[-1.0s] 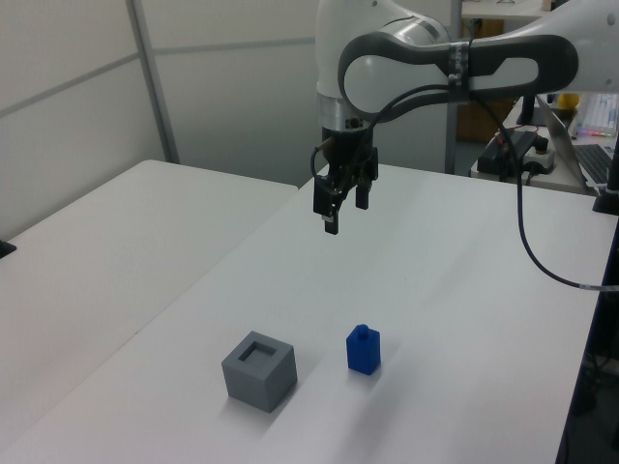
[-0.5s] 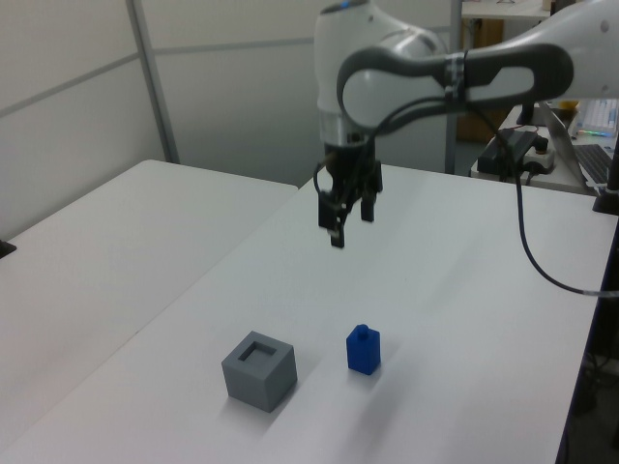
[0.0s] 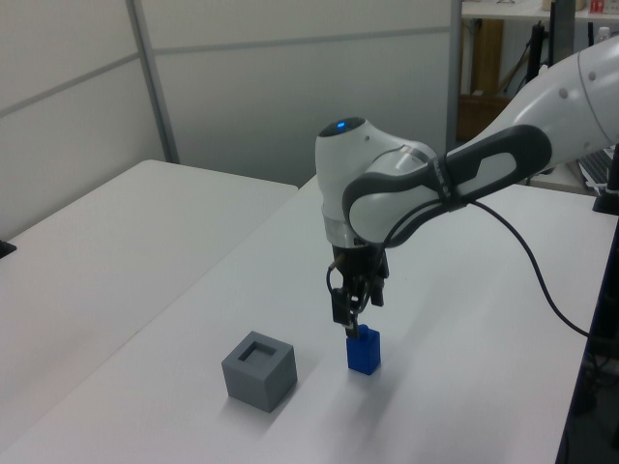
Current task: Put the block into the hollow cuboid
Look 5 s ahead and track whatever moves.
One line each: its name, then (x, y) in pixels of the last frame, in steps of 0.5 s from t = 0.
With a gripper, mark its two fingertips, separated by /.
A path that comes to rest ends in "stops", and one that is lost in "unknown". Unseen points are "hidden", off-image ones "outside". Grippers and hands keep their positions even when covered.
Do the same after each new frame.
blue block with knob: (364, 350) (364, 350) (365, 344) (323, 276) (270, 309) (256, 326) (257, 333) (258, 339) stops
gripper: (377, 308)/(354, 337) (374, 326)/(355, 356) (369, 330)/(358, 347) (332, 264)/(318, 278) (279, 292)/(264, 308) (264, 308)/(247, 323) (265, 320)/(245, 334) (267, 323)/(248, 338) stops

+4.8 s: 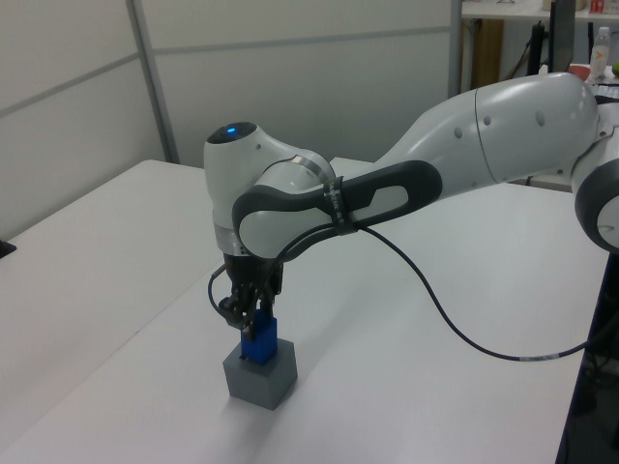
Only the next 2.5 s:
gripper: (266, 322)/(250, 338) (267, 324)/(251, 341) (279, 282)/(248, 311) (381, 171)/(347, 191) (396, 176)/(363, 195) (384, 178)/(357, 199)

